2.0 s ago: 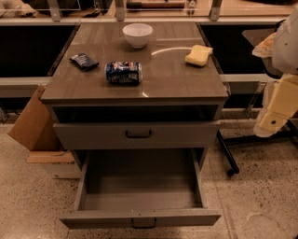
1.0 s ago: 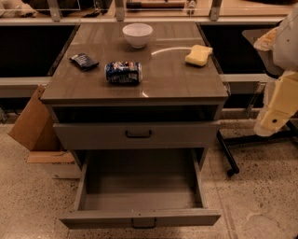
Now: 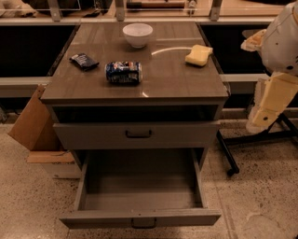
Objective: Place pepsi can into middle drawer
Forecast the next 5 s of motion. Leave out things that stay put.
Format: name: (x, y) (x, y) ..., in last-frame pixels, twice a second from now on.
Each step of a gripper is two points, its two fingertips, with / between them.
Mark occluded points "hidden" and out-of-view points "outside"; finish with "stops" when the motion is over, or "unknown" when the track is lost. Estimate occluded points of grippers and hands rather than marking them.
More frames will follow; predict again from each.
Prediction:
robot gripper with yellow fingers: (252, 130)/(242, 47) (238, 120)/(224, 46) (233, 117)/(217, 46) (208, 107)/(200, 44) (197, 101)/(190, 42) (190, 95)/(183, 38) (180, 87)/(170, 34) (169, 88)/(161, 40) (162, 90)/(154, 43) (151, 89)/(143, 44) (144, 89)/(136, 45)

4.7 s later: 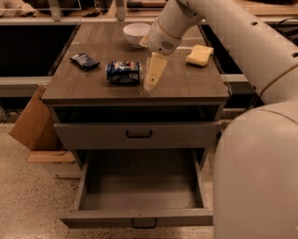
blue Pepsi can: (124, 73) (124, 73) (123, 73) (121, 75) (118, 77) (116, 77) (114, 79) (119, 91) (124, 108) (130, 126) (136, 139)
robot gripper with yellow fingers: (148, 89)/(140, 43) (142, 89)/(135, 46) (135, 87)/(129, 55) (128, 84)/(124, 64) (125, 83)/(120, 64) (124, 83)/(117, 64) (122, 85)/(115, 66) (126, 97)/(119, 77) (131, 115)/(124, 95) (137, 133)/(131, 113) (142, 146)/(137, 127)

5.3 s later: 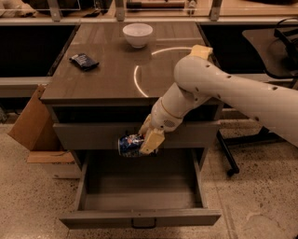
blue Pepsi can: (138, 145) (139, 148) (144, 158) (149, 165) (151, 170) (152, 172) (153, 175) stops
robot gripper with yellow fingers: (144, 152)/(140, 134) (145, 155)/(141, 137) (149, 165)/(147, 147) (153, 172)/(151, 155) (155, 176)/(153, 159) (156, 179)/(154, 163) (157, 182)/(156, 166) (156, 183)/(155, 167) stops

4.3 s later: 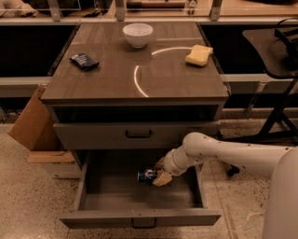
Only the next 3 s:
blue Pepsi can: (152, 177) (151, 177) (150, 176) (151, 177) (155, 181) (158, 183) (159, 183)
robot gripper with yellow fingers: (156, 184)/(155, 167) (155, 184)/(154, 167) (154, 184)/(153, 167) (154, 185)/(153, 164) (155, 191)/(155, 158) (158, 195)/(158, 153) (164, 197)/(164, 152)

